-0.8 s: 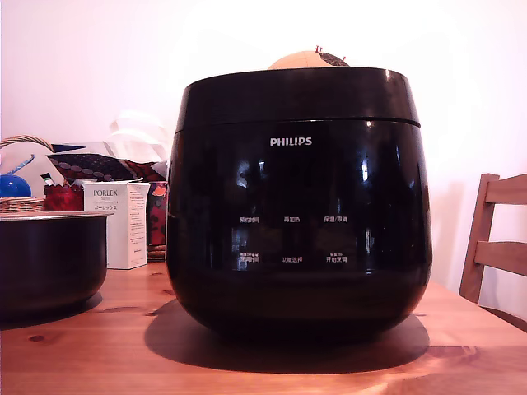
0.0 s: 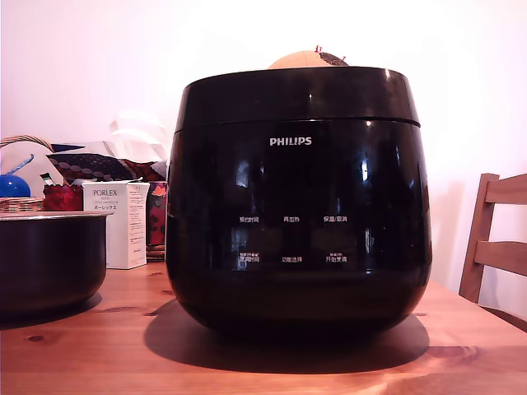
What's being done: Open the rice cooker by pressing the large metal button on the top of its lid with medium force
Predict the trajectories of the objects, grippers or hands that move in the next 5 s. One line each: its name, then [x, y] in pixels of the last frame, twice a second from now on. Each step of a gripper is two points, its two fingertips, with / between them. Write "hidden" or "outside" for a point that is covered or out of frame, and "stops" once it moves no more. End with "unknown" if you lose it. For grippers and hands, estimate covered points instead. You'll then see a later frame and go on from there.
black rice cooker lid: [298, 96] [298, 96] [298, 96] [298, 96] [298, 96] [298, 96] [298, 96] [298, 96] [298, 94] [297, 80] [296, 72]
black robot gripper: outside outside outside outside outside [297, 65]/[295, 66] [301, 67]/[299, 69] [304, 70]/[302, 71] [300, 69]/[297, 70] [264, 50]/[261, 51] [242, 39]/[240, 40]

